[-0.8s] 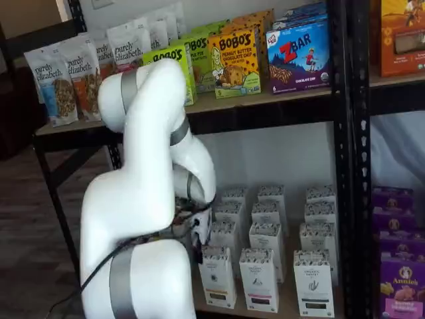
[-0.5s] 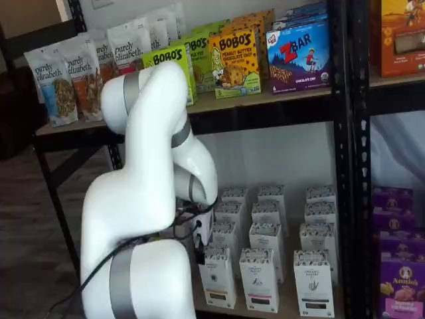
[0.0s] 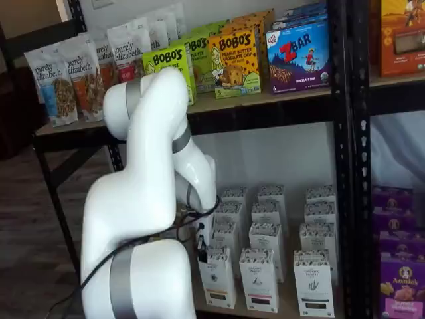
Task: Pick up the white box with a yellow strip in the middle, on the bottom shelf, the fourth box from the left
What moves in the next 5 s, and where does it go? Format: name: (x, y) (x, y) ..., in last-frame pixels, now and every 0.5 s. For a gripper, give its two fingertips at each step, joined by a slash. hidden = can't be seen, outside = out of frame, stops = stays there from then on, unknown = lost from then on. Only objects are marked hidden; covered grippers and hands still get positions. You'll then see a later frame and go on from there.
gripper: (203, 255)/(209, 233) (209, 253)/(215, 231) (212, 253)/(217, 233) (213, 257)/(218, 237) (213, 262)/(218, 242) (215, 266)/(220, 246) (215, 265)/(219, 249) (214, 264)/(218, 248) (215, 261)/(218, 249) (213, 261)/(217, 249) (209, 262)/(213, 251)

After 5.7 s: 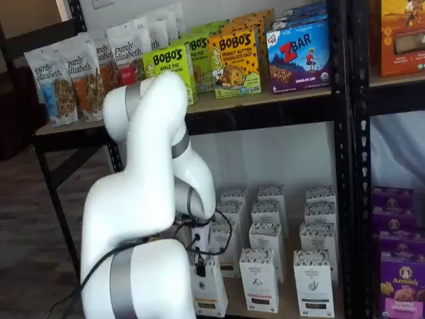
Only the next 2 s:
white box with yellow strip: (208, 285) (205, 285) (202, 285) (200, 275) (198, 266)
gripper: (201, 268)/(205, 256) (198, 272)/(202, 259) (195, 267)/(199, 254) (191, 258)/(196, 244) (187, 243)/(192, 229)

